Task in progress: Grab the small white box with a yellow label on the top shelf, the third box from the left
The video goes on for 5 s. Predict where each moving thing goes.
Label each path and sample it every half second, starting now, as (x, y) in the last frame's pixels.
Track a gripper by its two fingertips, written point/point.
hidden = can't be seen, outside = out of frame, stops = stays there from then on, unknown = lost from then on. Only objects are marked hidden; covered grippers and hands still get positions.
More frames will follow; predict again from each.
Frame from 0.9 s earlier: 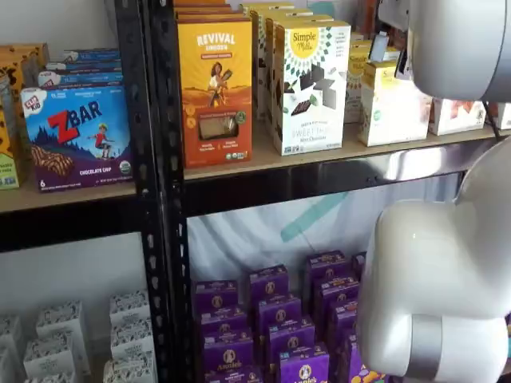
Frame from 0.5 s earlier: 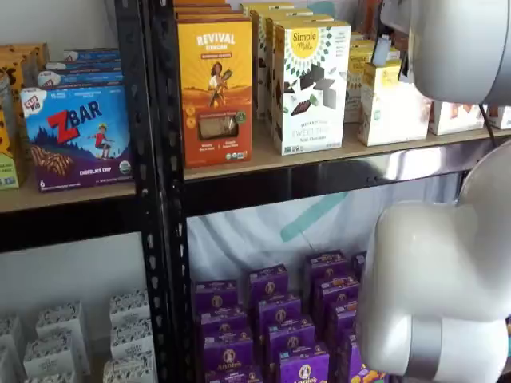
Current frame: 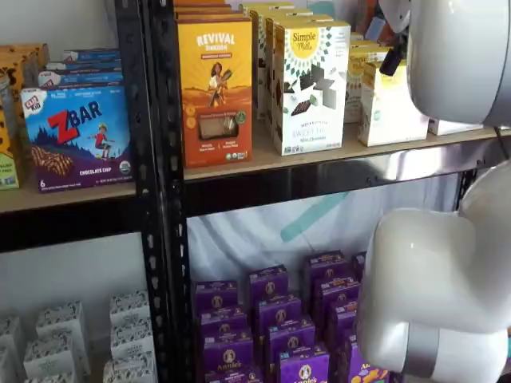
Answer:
small white box with yellow label: (395, 103) (395, 103) (395, 103) (395, 103) (395, 103) (396, 103) (396, 103) (397, 103) (399, 104) (403, 105) (413, 114)
robot gripper: (386, 74)/(399, 60) (395, 85)/(390, 65) (401, 92)/(383, 63) (401, 97)/(384, 70) (400, 100)/(384, 75) (398, 101)/(385, 78) (397, 101)/(387, 82) (395, 100)/(388, 87) (397, 100)/(391, 90) (401, 101)/(395, 91) (413, 109)/(406, 99)

